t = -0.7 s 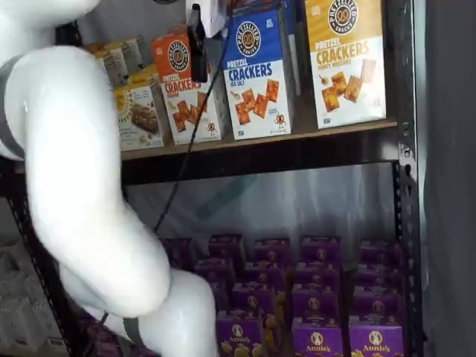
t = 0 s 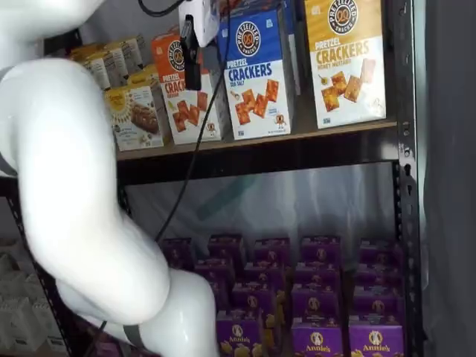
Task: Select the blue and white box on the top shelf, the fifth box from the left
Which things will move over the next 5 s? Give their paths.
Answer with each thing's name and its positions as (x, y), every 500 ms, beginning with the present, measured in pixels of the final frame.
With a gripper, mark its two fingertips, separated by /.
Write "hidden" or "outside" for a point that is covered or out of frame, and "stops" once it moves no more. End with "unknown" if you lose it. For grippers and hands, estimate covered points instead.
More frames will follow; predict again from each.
robot gripper: (193, 89)/(199, 83) (194, 67)/(200, 62) (195, 45)/(201, 41) (204, 39)/(210, 36) (216, 38)/(222, 35) (226, 39)/(232, 35) (234, 42)/(239, 38) (237, 45)/(241, 40) (234, 49)/(240, 43) stops

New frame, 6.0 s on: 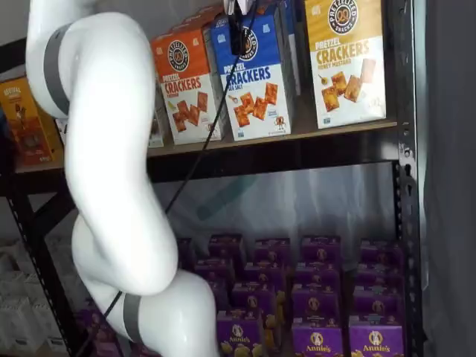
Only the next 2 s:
blue and white pretzel crackers box: (254, 76) (251, 76) (248, 77) (240, 87) (237, 100)
robot gripper: (237, 54)/(242, 48) (236, 55)/(241, 49) (232, 57)/(238, 51) (224, 64)/(230, 58) (220, 76)/(226, 68)

